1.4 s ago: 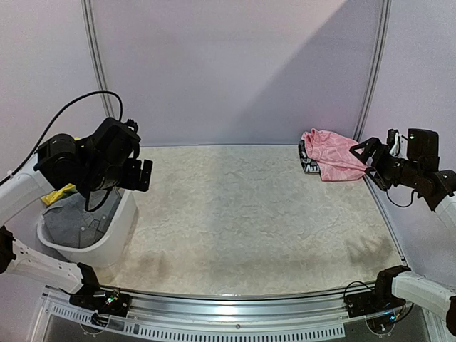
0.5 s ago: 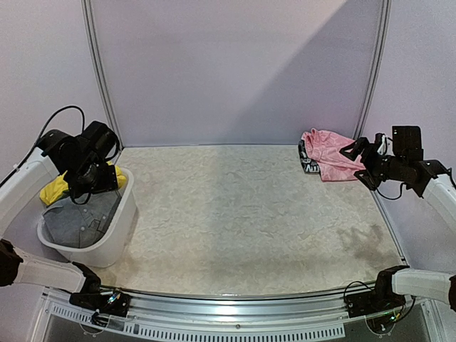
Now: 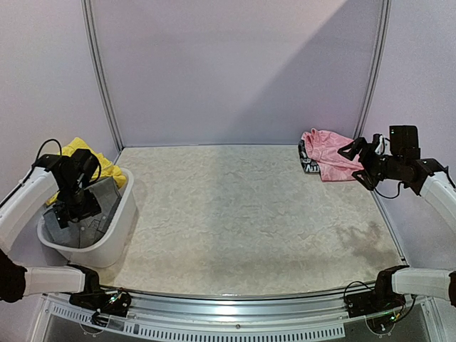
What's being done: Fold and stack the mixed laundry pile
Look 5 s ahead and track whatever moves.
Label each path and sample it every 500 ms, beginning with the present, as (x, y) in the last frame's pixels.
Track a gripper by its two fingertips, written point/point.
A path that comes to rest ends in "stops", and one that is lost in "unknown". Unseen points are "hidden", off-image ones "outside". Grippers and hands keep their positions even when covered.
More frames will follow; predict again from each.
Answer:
grey button-up shirt: (82, 215) (82, 216) (82, 216) (82, 216) (82, 212) (81, 176) (91, 118) (143, 87) (191, 113) (195, 114) (197, 121)
robot's left gripper: (69, 224)/(92, 215) (78, 225)/(96, 215) (85, 225)/(101, 217) (93, 220)/(93, 220) (75, 195)/(75, 195) (71, 124)/(71, 124) (85, 26)/(85, 26) (135, 4)/(135, 4) (180, 19)/(180, 19) (193, 26)/(193, 26) (196, 34)/(196, 34)
robot's right gripper: (339, 151)/(353, 173) (338, 151)/(352, 174) (336, 152)/(350, 174) (336, 149)/(349, 171) (336, 140)/(351, 162) (339, 131)/(352, 152) (342, 107)/(353, 127) (302, 85)/(312, 90) (235, 106)/(251, 100) (218, 109)/(235, 102) (222, 107)/(225, 106)

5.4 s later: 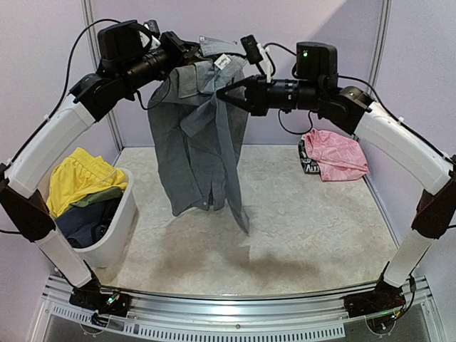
grey button-up shirt: (202, 130) (245, 162) (267, 180) (270, 189) (268, 199) (262, 205) (248, 204) (241, 202) stops
robot's left gripper: (198, 47)/(198, 47) (216, 96)/(239, 77) (172, 155)/(199, 153) (193, 185)/(217, 194) (247, 208)/(269, 223) (224, 241)/(240, 256) (184, 216)/(203, 227) (229, 224)/(247, 243) (230, 246)/(244, 261) (236, 248)/(244, 256) (230, 246)/(230, 246)
robot's right gripper: (217, 95)/(217, 95) (250, 14)/(250, 14) (292, 12)/(292, 12) (291, 49)/(291, 49) (285, 59)/(285, 59) (279, 83)/(279, 83) (295, 90)/(295, 90) (298, 95)/(298, 95) stops

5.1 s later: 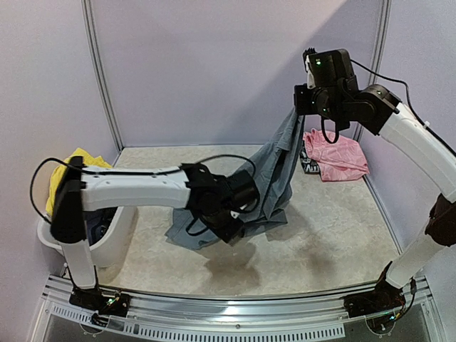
grey button-up shirt: (244, 196) (272, 171) (285, 129) (275, 106) (266, 97) (257, 113) (248, 173) (239, 232) (239, 236) stops
robot's left gripper: (227, 231)/(227, 231) (181, 143)/(181, 143) (137, 63)/(137, 63) (100, 12)/(100, 12) outside outside (139, 9)/(139, 9) (161, 164)/(186, 161) (164, 160)/(189, 157) (196, 190)/(222, 198) (194, 200)/(219, 208)
robot's right gripper: (304, 95)/(304, 95) (346, 53)/(346, 53) outside outside outside outside outside (277, 118)/(301, 115) (290, 126)/(314, 127) (300, 183)/(319, 192) (295, 211)/(309, 222)

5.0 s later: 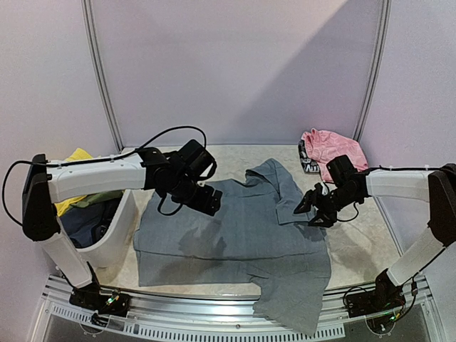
robot's left gripper: (194, 200)/(219, 208) (192, 201)/(217, 209) (191, 201)/(215, 210) (190, 201)/(215, 209) (182, 192)/(207, 200) (179, 193)/(204, 200) (172, 210)/(197, 216) (162, 227)/(187, 233) (157, 236)/(180, 241) (153, 239)/(175, 242) (154, 235)/(176, 239)
robot's right gripper: (295, 212)/(309, 223) (298, 215)/(310, 226) (296, 214)/(304, 221) (299, 203)/(299, 203) (230, 92)/(235, 98) (249, 132)/(267, 143) (323, 182)/(342, 190) (321, 210)/(333, 215) (313, 212)/(322, 215) (313, 214)/(314, 214) (321, 208)/(321, 208)

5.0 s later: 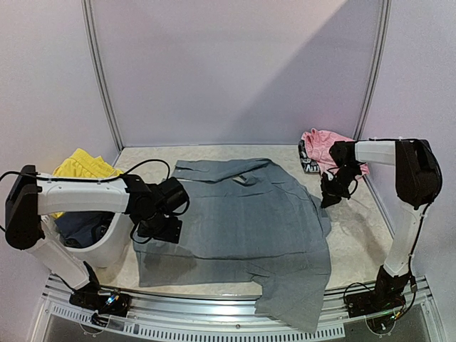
grey button-up shirt: (239, 234) (254, 229) (254, 229) (254, 226) (250, 219) (250, 219) (250, 219) (250, 219) (250, 219) (248, 216) (240, 211)
robot's left gripper: (154, 235)/(176, 238) (151, 233)/(172, 236) (145, 234)/(166, 238) (152, 234)/(166, 237) (151, 214)/(172, 219) (198, 216)/(218, 236) (275, 253)/(269, 284) (295, 275)/(284, 298) (297, 282)/(289, 299) (300, 281)/(300, 281) (291, 206)/(291, 206)
robot's right gripper: (323, 206)/(323, 206) (340, 199)/(340, 199) (340, 199)/(340, 199) (338, 194)/(338, 194) (327, 183)/(339, 185) (335, 195)/(354, 200) (336, 208)/(355, 215) (338, 209)/(357, 217) (338, 213)/(358, 221) (339, 213)/(358, 222) (337, 191)/(356, 200)

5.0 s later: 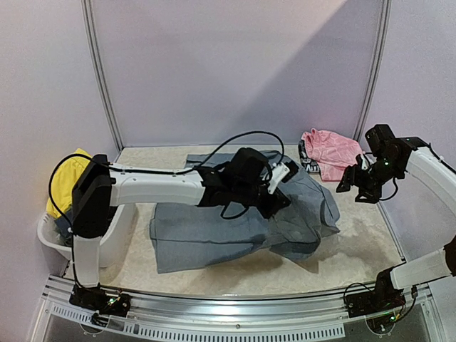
robot's left gripper: (288, 203)/(288, 203) (277, 205)/(278, 206) (267, 210)/(281, 213) (258, 207)/(277, 211) (235, 211)/(255, 217) (209, 222)/(228, 229) (175, 239)/(193, 251) (142, 261)/(162, 266) (146, 274)/(164, 277) (156, 275)/(166, 277) (166, 270)/(166, 270)
robot's right gripper: (337, 190)/(355, 199) (318, 201)/(332, 207) (306, 232)/(325, 232) (295, 240)/(312, 239) (291, 247)/(307, 246) (297, 249)/(300, 249) (297, 217)/(297, 217) (312, 196)/(313, 196) (339, 189)/(339, 189) (345, 195)/(345, 195) (346, 197)/(346, 197)

